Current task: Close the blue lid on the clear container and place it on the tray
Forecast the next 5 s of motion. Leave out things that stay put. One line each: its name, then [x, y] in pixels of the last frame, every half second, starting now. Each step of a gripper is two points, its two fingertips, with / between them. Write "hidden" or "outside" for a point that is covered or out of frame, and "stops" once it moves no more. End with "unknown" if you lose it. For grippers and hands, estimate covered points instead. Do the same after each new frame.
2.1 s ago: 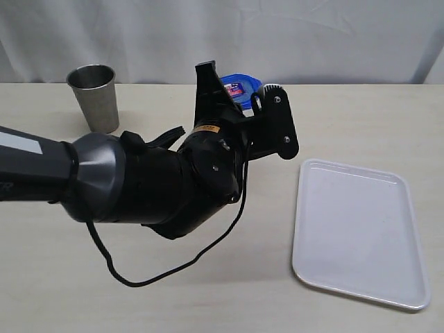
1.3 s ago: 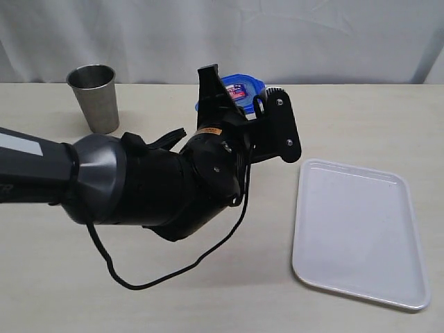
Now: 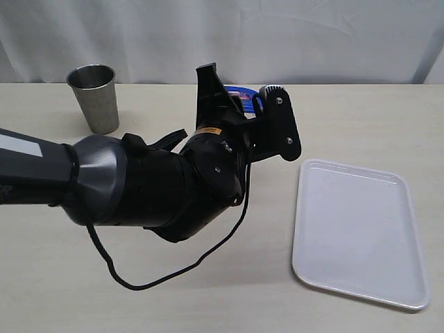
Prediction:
blue lid: [234, 99] [286, 121] [298, 108] [300, 105] stops
robot's left gripper: [230, 101]/[237, 126] [221, 98]/[229, 124] [215, 92]/[224, 118] [239, 63]/[251, 89] [174, 1]/[180, 4] outside outside outside outside outside outside

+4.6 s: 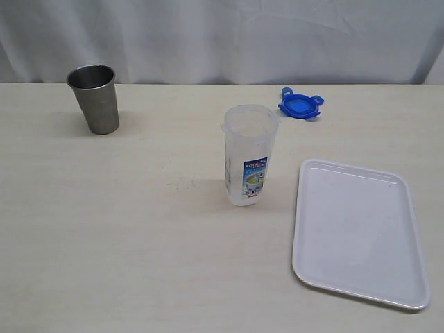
blue lid: [300, 105] [300, 105] [300, 105] [300, 105] [300, 105] [300, 105] [300, 105] [296, 106] [298, 113] [305, 118] [312, 123]
robot's right gripper: outside outside outside outside outside [369, 78]/[398, 88] [310, 106]/[326, 120] [313, 111]/[323, 120] [323, 109]/[325, 111] [342, 112]/[348, 113] [337, 125]/[353, 128]

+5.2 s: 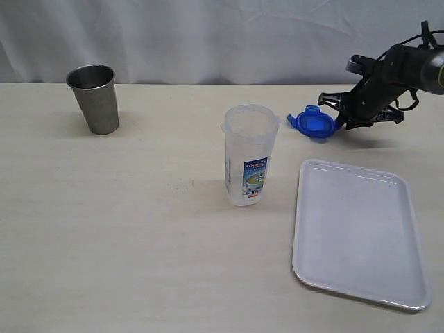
blue lid: [315, 123] [320, 123] [325, 94] [297, 51] [274, 63] [257, 73] [263, 80] [268, 86] [270, 93] [267, 99] [263, 105]
robot's right gripper: [340, 123]/[351, 126] [343, 120]/[346, 121] [337, 75]/[340, 75] [307, 25]/[310, 23] [271, 8]/[274, 4] [253, 40]/[254, 36] [308, 35]/[311, 31] [298, 53]/[301, 50] [259, 58]/[261, 54] [256, 70]/[259, 66] [244, 82]/[247, 78]

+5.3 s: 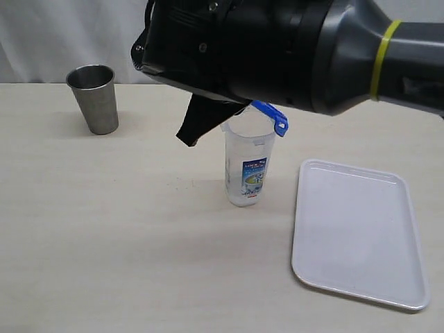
blue lid: [259, 110] [256, 115] [255, 119] [255, 120] [254, 120] [253, 118] [252, 119] stops
robot's right gripper: [239, 90]/[242, 86] [235, 106]/[238, 102] [234, 112]/[237, 108] [232, 122]/[235, 118] [232, 120]/[235, 117] [230, 109]/[233, 106] [227, 120]/[230, 116] [221, 118]/[224, 115] [218, 127]/[221, 124] [211, 128]/[222, 117] [199, 102]/[220, 84]

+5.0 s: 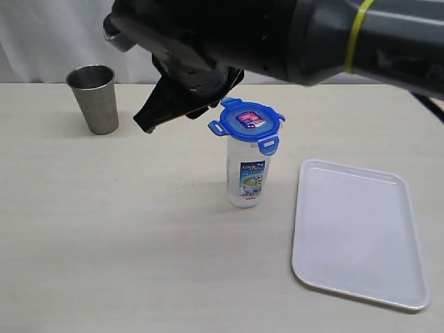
robot's right gripper: [199, 102]/[220, 84] [238, 113]/[241, 111] [235, 121]/[238, 119] [231, 113]/[234, 111] [269, 91]/[272, 89] [280, 143]/[283, 142] [275, 146]/[278, 145] [298, 139]/[301, 138] [276, 147]/[279, 146] [292, 152]/[295, 151] [325, 26]/[328, 26]

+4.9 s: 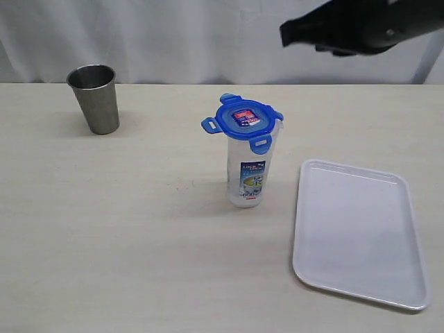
robot's left gripper: outside outside outside outside [111, 105]/[112, 105] [199, 134]/[201, 136] [188, 132]/[190, 133] [166, 99]/[168, 101] [173, 120]/[174, 121] [175, 120]/[176, 121] [169, 128]/[198, 166]
robot's right gripper: [322, 39]/[325, 39] [369, 34]/[373, 35] [363, 39]/[371, 40] [364, 41]/[373, 42] [363, 72]/[373, 73] [332, 115]/[339, 115] [329, 110]/[336, 110] [277, 89]/[285, 86] [250, 110]/[258, 107] [249, 109]/[257, 106] [278, 87]/[286, 84]

